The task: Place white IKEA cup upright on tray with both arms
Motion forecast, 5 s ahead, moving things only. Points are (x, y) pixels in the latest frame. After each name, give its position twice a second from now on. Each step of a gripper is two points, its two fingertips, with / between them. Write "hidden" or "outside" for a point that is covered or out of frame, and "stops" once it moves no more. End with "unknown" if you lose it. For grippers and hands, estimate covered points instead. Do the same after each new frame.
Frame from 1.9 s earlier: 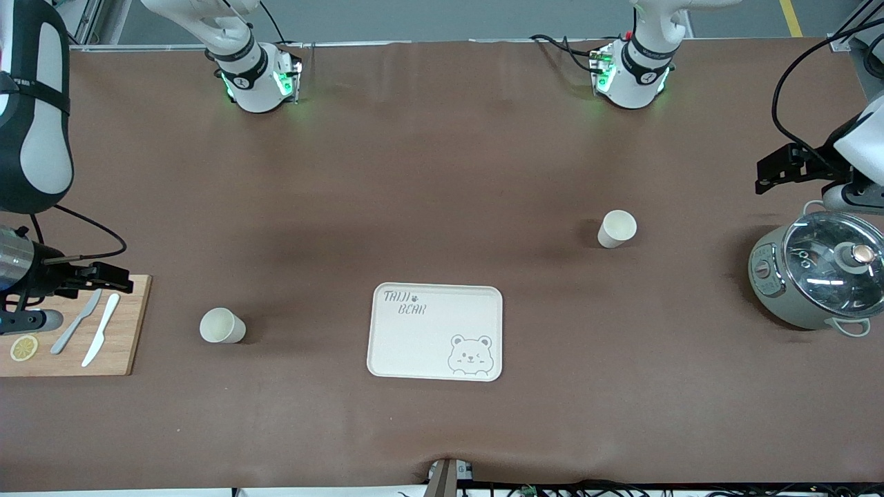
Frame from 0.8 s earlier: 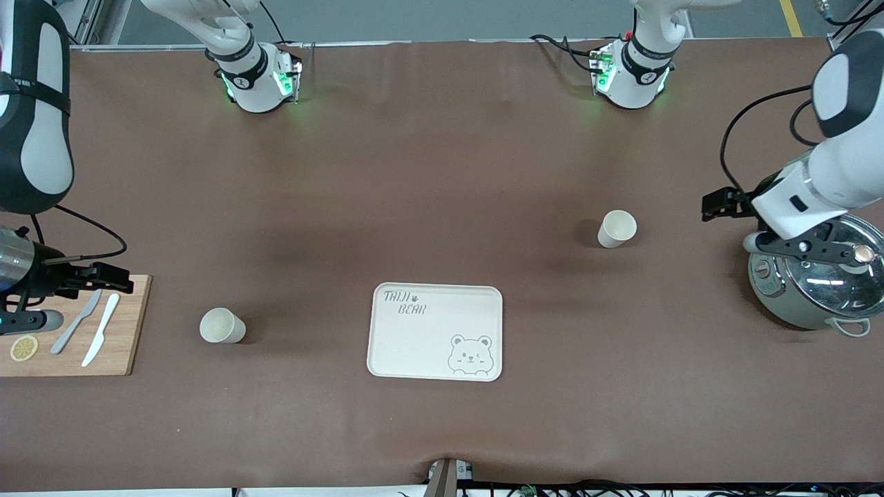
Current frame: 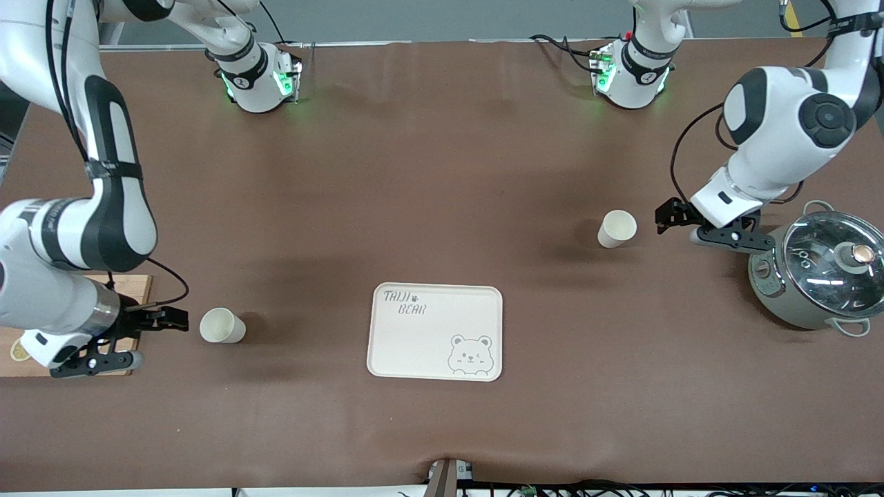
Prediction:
robot's left gripper: (660, 231)/(704, 238) (636, 229)/(676, 236) (621, 232)/(659, 239) (615, 237)/(652, 244) (614, 236)/(651, 242) (616, 235)/(652, 241) (619, 229)/(656, 235) (619, 226)/(656, 231) (620, 222)/(656, 228) (628, 227)/(643, 229) (635, 234)/(637, 234)
robot's right gripper: (140, 333)/(184, 326) (144, 337)/(186, 330) (154, 336)/(195, 329) (164, 336)/(204, 329) (171, 335)/(211, 328) (177, 334)/(216, 326) (181, 334)/(219, 327) (183, 334)/(221, 327) (185, 336)/(223, 328) (194, 335)/(221, 330) (205, 334)/(213, 332)

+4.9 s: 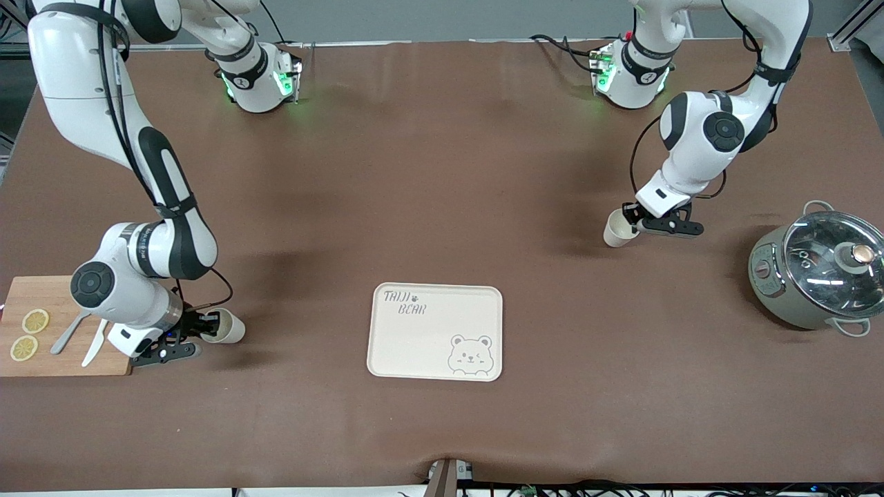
white cup: (222, 327) (222, 328) (221, 329) (229, 329) (265, 331) (320, 323) (359, 320) (396, 323) (407, 325) stops
white cup: (622, 228) (583, 253) (537, 277) (504, 295) (488, 303) (482, 308) stops
robot's left gripper: (635, 231)/(636, 231) (619, 250)/(620, 250) (547, 277)/(549, 277) (514, 295)/(515, 295) (499, 303)/(500, 303) (494, 310)/(495, 310) (487, 313)/(501, 311) (485, 305)/(523, 296) (539, 281)/(585, 275) (675, 286)/(726, 281) (724, 279)/(777, 273)
robot's right gripper: (203, 334)/(215, 332) (209, 334)/(211, 334) (210, 335)/(212, 334) (216, 334)/(218, 333) (254, 332)/(255, 332) (310, 320)/(312, 320) (348, 317)/(349, 317) (386, 318)/(388, 319) (398, 323)/(399, 323) (401, 322)/(403, 322) (396, 320)/(407, 325)

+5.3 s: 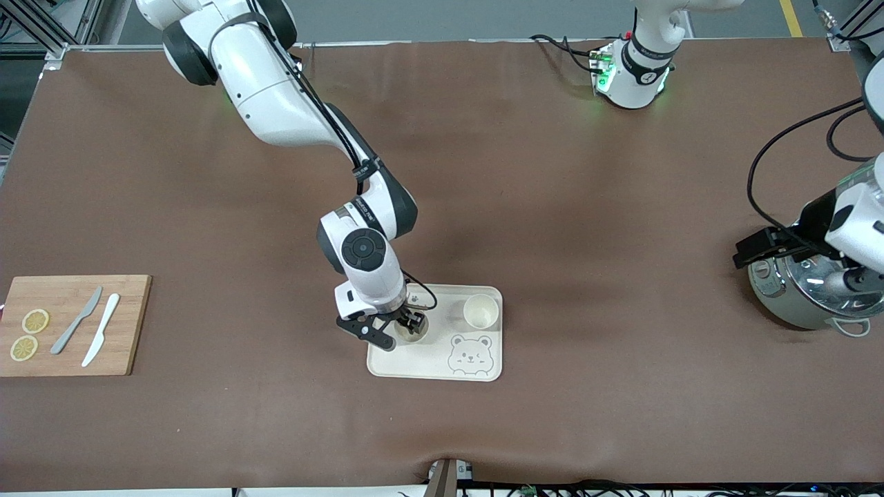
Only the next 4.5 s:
robot's left gripper: (739, 263)/(792, 257) (729, 238)/(778, 236) (742, 199)/(793, 198) (786, 140)/(846, 142) (785, 152)/(847, 158) (787, 174)/(851, 181) (792, 178)/(857, 184) (794, 178)/(860, 184) (785, 181)/(853, 188) (780, 177)/(847, 186)
robot's right gripper: (386, 318)/(412, 330) (365, 301)/(402, 317) (298, 251)/(344, 267) (192, 182)/(244, 195) (95, 166)/(148, 173) (58, 184)/(112, 190) (43, 185)/(99, 188) (43, 187)/(99, 189) (57, 191)/(109, 186) (56, 191)/(106, 186)

